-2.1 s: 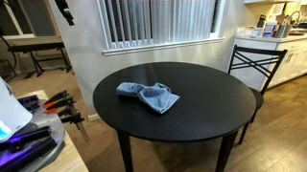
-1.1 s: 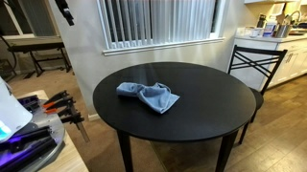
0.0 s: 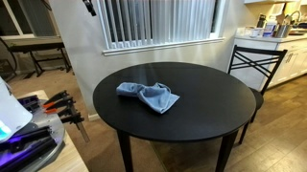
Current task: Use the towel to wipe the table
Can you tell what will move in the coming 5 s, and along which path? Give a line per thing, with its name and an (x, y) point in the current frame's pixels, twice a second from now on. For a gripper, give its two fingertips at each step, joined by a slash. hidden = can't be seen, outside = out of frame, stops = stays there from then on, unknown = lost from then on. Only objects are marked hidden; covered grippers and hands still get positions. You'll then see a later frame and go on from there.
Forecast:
blue towel: (149, 96) (149, 96) (149, 96) (149, 96) (149, 96) (149, 96) (149, 96) (149, 96) (149, 94) (147, 90) (135, 88)
gripper: (92, 12)/(95, 16) (121, 29)/(125, 27) (137, 39)/(143, 36) (137, 39)/(143, 36) (134, 54)/(141, 52) (135, 82)/(141, 79) (139, 91)/(144, 88) (144, 91)/(146, 90) (146, 92)/(146, 91) (144, 88)/(144, 88) (132, 85)/(133, 86)

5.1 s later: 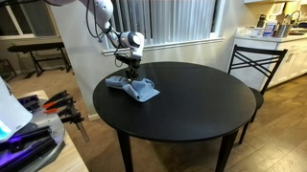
blue towel: (134, 87) (130, 83) (129, 79) (141, 78) (153, 78) (168, 79) (190, 88) (198, 103) (173, 100) (148, 96) (131, 92)
gripper: (131, 85)/(131, 86) (126, 83)/(126, 83) (125, 75)/(126, 75) (133, 68)/(134, 67) (144, 66)/(145, 66) (164, 75)/(165, 75) (187, 81)/(188, 81) (190, 96)/(191, 96) (166, 97)/(167, 97) (141, 94)/(142, 94) (124, 86)/(125, 87)

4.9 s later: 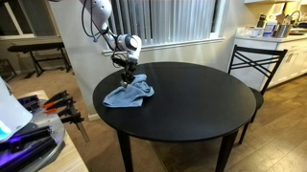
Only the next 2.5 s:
blue towel: (129, 94) (137, 86) (155, 86) (159, 88) stops
gripper: (126, 88)/(127, 89) (132, 82)/(133, 82) (150, 83)/(150, 83) (153, 85)/(156, 84) (146, 78)/(153, 77) (143, 76)/(153, 74)

